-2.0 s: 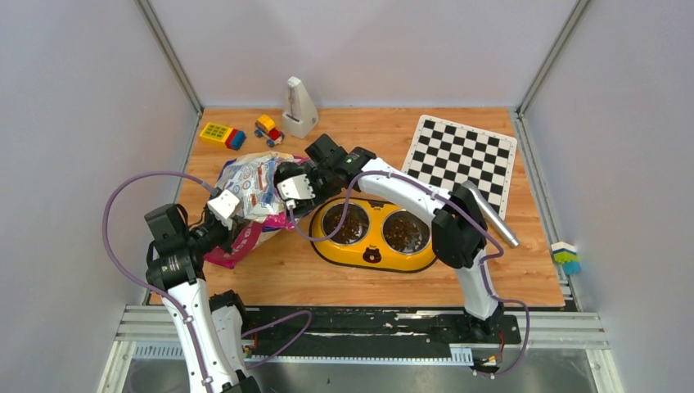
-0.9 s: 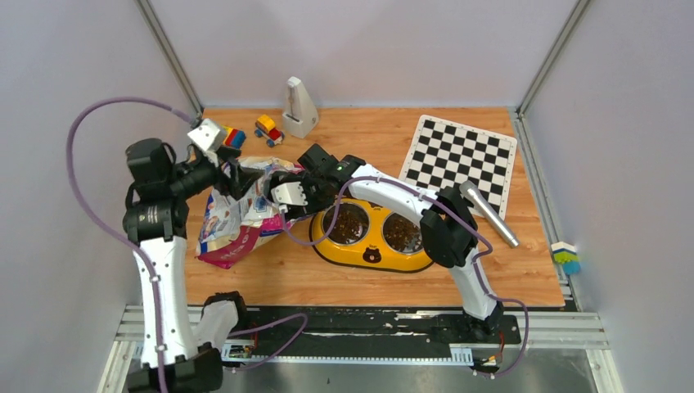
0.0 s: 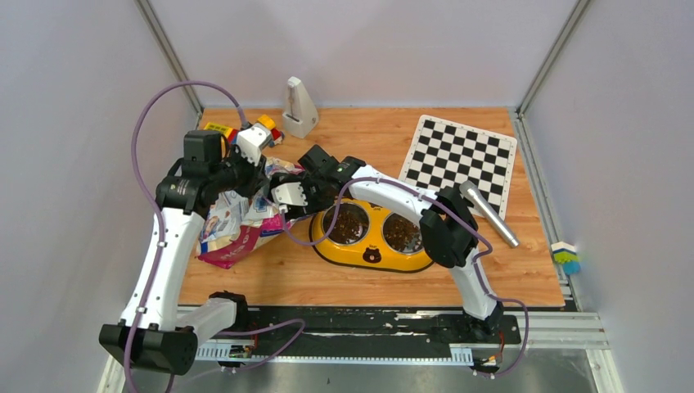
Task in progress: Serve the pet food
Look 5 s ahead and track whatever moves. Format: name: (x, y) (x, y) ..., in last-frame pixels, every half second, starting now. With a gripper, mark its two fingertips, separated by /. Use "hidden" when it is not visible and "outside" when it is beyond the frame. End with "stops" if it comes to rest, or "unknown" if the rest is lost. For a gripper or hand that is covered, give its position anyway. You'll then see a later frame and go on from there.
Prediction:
robot's left gripper: (264, 177)/(269, 180) (270, 179)/(270, 179) (282, 177)/(282, 177) (297, 166)/(301, 173) (242, 192)/(264, 225) (239, 228)/(251, 257) (239, 239)/(239, 239) stops
robot's right gripper: (315, 205)/(312, 198) (315, 206)/(313, 198) (314, 204)/(312, 197) (312, 207)/(309, 200) (312, 212)/(310, 205) (309, 213)/(308, 205) (310, 215)/(309, 208) (300, 220)/(299, 213) (283, 223)/(283, 216) (294, 221)/(294, 214) (319, 203)/(320, 195)

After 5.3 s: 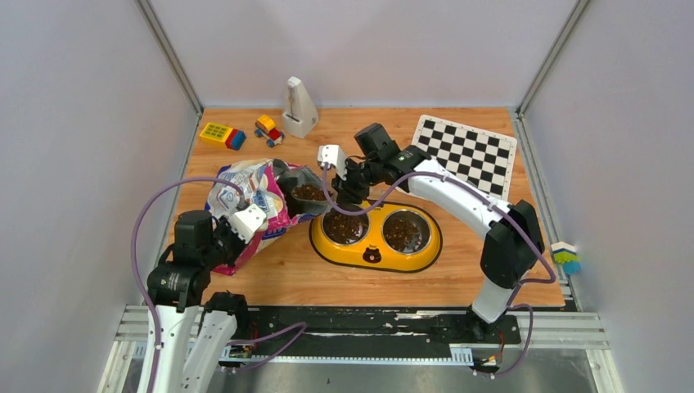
clear plastic scoop: (319, 194) (346, 196) (375, 214) (360, 215) (343, 208) (310, 195) hidden hidden hidden hidden hidden
robot's right gripper: (336, 202)/(337, 194) (362, 203)/(363, 194) (392, 218)/(392, 209) (390, 214)/(388, 206) (387, 208)/(385, 199) (345, 174)/(343, 165) (324, 189)/(322, 181) (313, 193)/(311, 184) (310, 197)/(308, 189) (314, 204)/(312, 196) (296, 209)/(294, 202)

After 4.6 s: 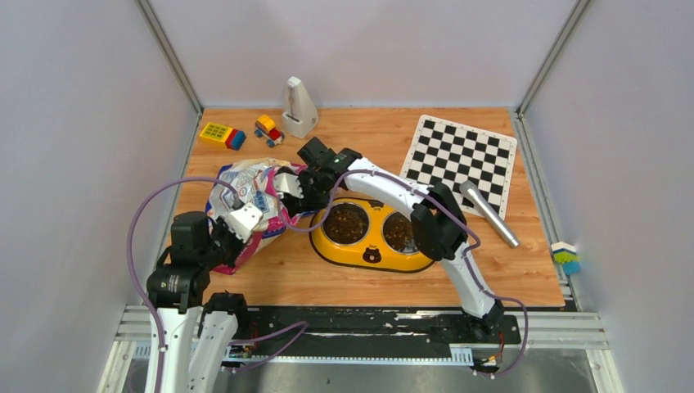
clear plastic scoop: hidden hidden hidden hidden (315, 187) (359, 203) (404, 218) (431, 227) (425, 224) (428, 224) (434, 222)
robot's right gripper: (309, 208)/(307, 201) (292, 212)/(290, 204) (283, 217)/(283, 210) (301, 203)/(301, 194) (330, 191)/(331, 183) (385, 189)/(387, 180) (432, 227)/(433, 218) (453, 233)/(455, 225) (462, 229)/(462, 221) (454, 227)/(455, 218) (448, 238)/(450, 229)

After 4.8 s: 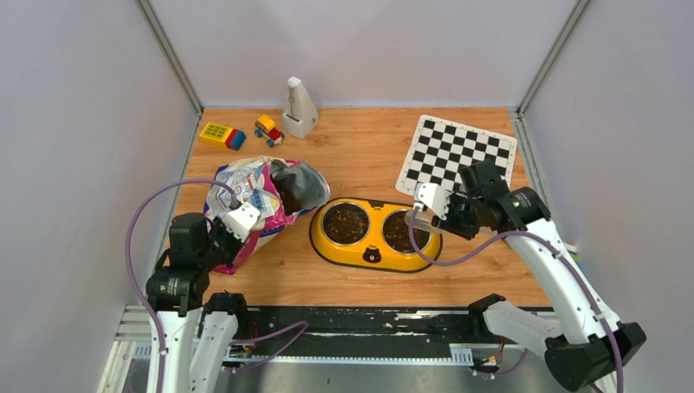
clear plastic scoop: (432, 224) (439, 219) (447, 215) (456, 219) (466, 232) (468, 235) (468, 236) (468, 236) (468, 236) hidden hidden
robot's right gripper: (449, 230)/(451, 221) (459, 239)/(461, 231) (455, 216)/(457, 208) (465, 221)/(471, 215) (461, 229)/(466, 224) (457, 236)/(466, 228) (454, 231)/(475, 208) (405, 171)/(414, 132) (342, 161)/(331, 128) (311, 174)/(294, 150) (299, 172)/(296, 168)

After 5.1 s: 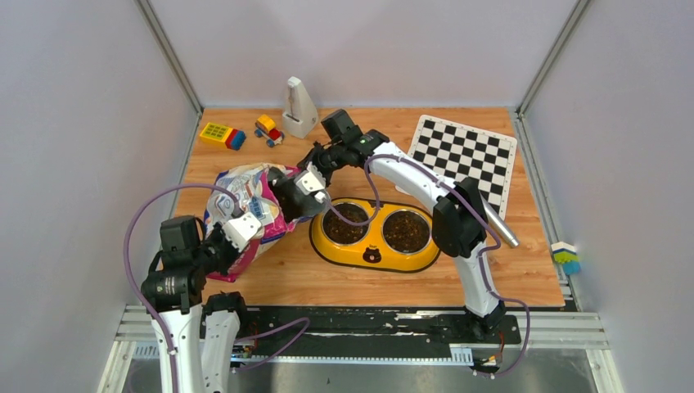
cat food bag: (261, 213) (269, 199) (277, 184) (294, 170) (314, 158) (329, 152) (335, 151) (336, 150) stops
robot's left gripper: (240, 245)/(240, 245) (237, 232)/(237, 232) (235, 194)/(235, 194) (249, 166)/(263, 176) (246, 130)/(270, 150) (302, 155)/(312, 178) (317, 155)/(323, 166) (321, 157)/(321, 157) (312, 136)/(314, 139) (314, 150)/(324, 175) (316, 150)/(318, 154)
robot's right gripper: (298, 169)/(297, 168) (296, 152)/(295, 151) (323, 124)/(322, 123) (355, 104)/(355, 103) (370, 95)/(370, 94) (385, 90)/(385, 89) (385, 91)/(385, 90) (384, 90)/(385, 89) (389, 92)/(389, 91) stops

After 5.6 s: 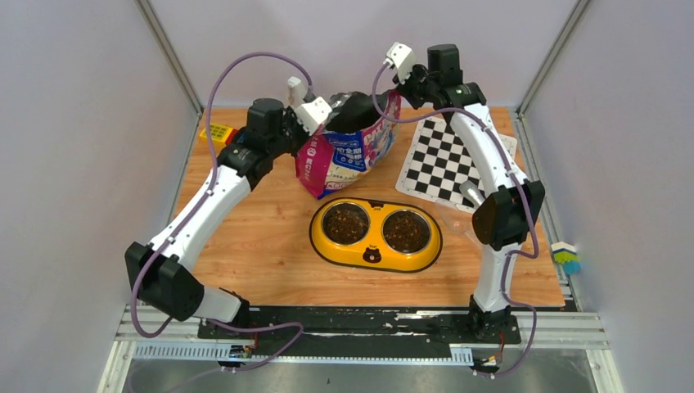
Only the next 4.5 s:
cat food bag: (345, 145) (357, 140) (359, 139) (359, 139) (359, 139) (354, 138) (351, 136) stops
robot's left gripper: (305, 130)/(305, 130) (291, 103)/(313, 122) (309, 111)/(322, 137) (317, 122)/(326, 139) (323, 127)/(323, 127) (311, 115)/(311, 115) (298, 108)/(298, 108) (295, 106)/(295, 106) (288, 111)/(288, 111) (268, 73)/(292, 101)
robot's right gripper: (402, 92)/(403, 91) (413, 97)/(414, 96) (413, 95)/(414, 94) (412, 95)/(413, 94) (413, 95)/(413, 94) (415, 94)/(415, 93) (408, 95)/(409, 95) (416, 50)/(417, 50) (400, 95)/(413, 70) (394, 118)/(398, 91)

